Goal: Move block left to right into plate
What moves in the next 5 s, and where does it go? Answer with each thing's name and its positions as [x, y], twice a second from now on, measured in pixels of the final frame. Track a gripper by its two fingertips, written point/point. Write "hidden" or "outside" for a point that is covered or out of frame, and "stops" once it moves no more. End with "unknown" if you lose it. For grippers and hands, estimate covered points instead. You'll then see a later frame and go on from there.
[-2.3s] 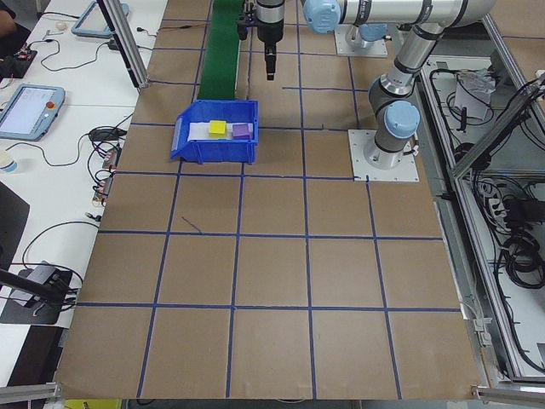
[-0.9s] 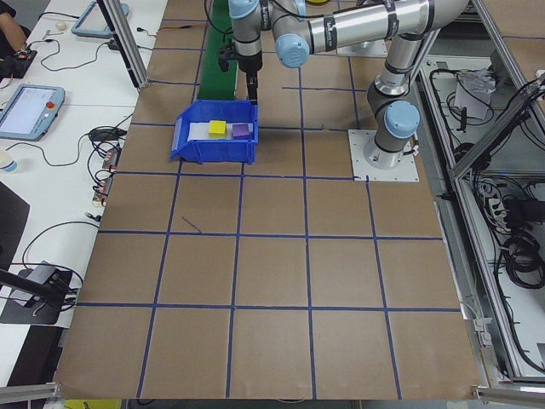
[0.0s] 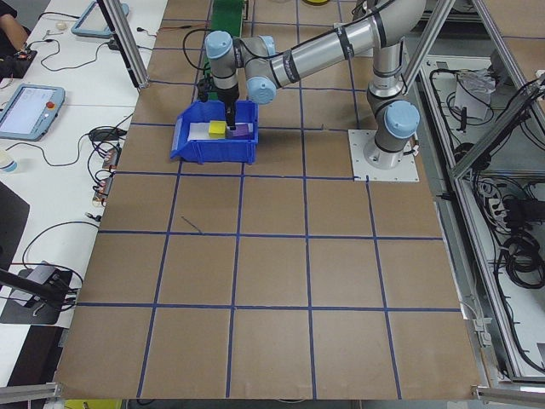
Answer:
purple block: [241, 131] [239, 120] [236, 108] [233, 97] [224, 91] [216, 85] [213, 83] [214, 84] [215, 79] [215, 76] hidden
black robot gripper: [232, 130]/[232, 123] [233, 122]/[234, 114] [235, 114]/[235, 105] [235, 107]/[235, 97] [226, 101]/[226, 92] [217, 95]/[218, 86] [212, 91]/[213, 83] [208, 93]/[210, 85] [205, 113]/[206, 105] [208, 130]/[209, 121] [218, 139]/[218, 130]

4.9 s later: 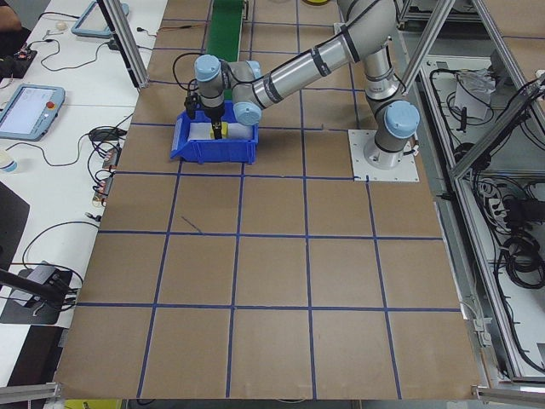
purple block: hidden [216, 62] [217, 58] [217, 53] [218, 49] [219, 46] hidden hidden hidden hidden [222, 22]
yellow block: [219, 130] [219, 130] [220, 130] [221, 127] [221, 106] [221, 84] [218, 84] [213, 87] [209, 90] [210, 85] [211, 80]
black robot gripper: [218, 139]/[218, 130] [219, 139]/[219, 130] [220, 138]/[220, 130] [221, 134]/[221, 126] [222, 114]/[223, 105] [224, 93]/[225, 84] [220, 92]/[222, 83] [215, 94]/[217, 86] [210, 96]/[212, 89] [233, 87]/[234, 79] [256, 78]/[256, 70]

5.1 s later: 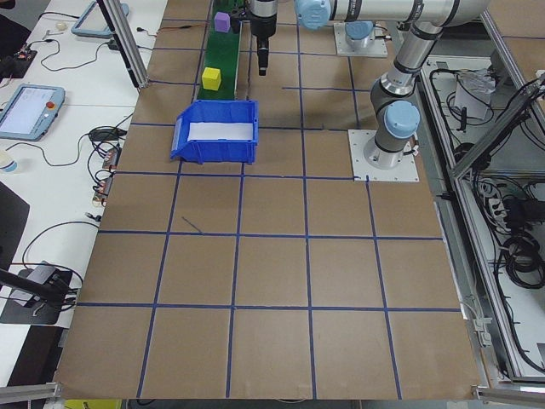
yellow block: [211, 78] [212, 74] [213, 69] [214, 64] [214, 59] [215, 54] [216, 48] [217, 43] [217, 39] [218, 34] [219, 30]
black robot gripper: [262, 75]/[262, 67] [268, 70]/[268, 63] [271, 67]/[271, 60] [274, 66]/[274, 60] [277, 66]/[277, 59] [279, 62]/[279, 56] [280, 58]/[280, 51] stops

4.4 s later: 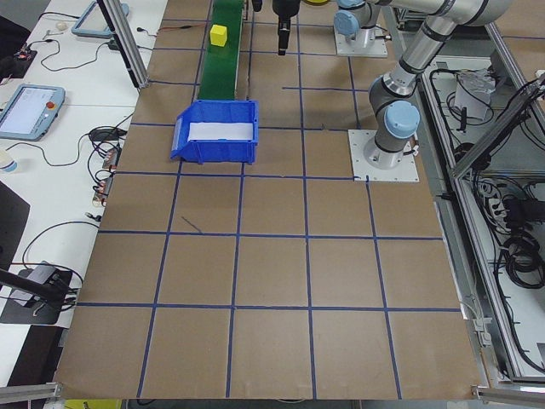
yellow block: [218, 35] [219, 31] [219, 27] [219, 25] [220, 21] [221, 17] [221, 12] hidden hidden hidden hidden
black robot gripper: [282, 55]/[282, 48] [282, 56]/[282, 49] [281, 60]/[281, 53] [280, 70]/[280, 63] [274, 73]/[274, 67] [266, 72]/[265, 65] [257, 70]/[256, 64] [252, 71]/[251, 65] [249, 72]/[247, 66] [247, 76]/[245, 70] [244, 81]/[243, 74]

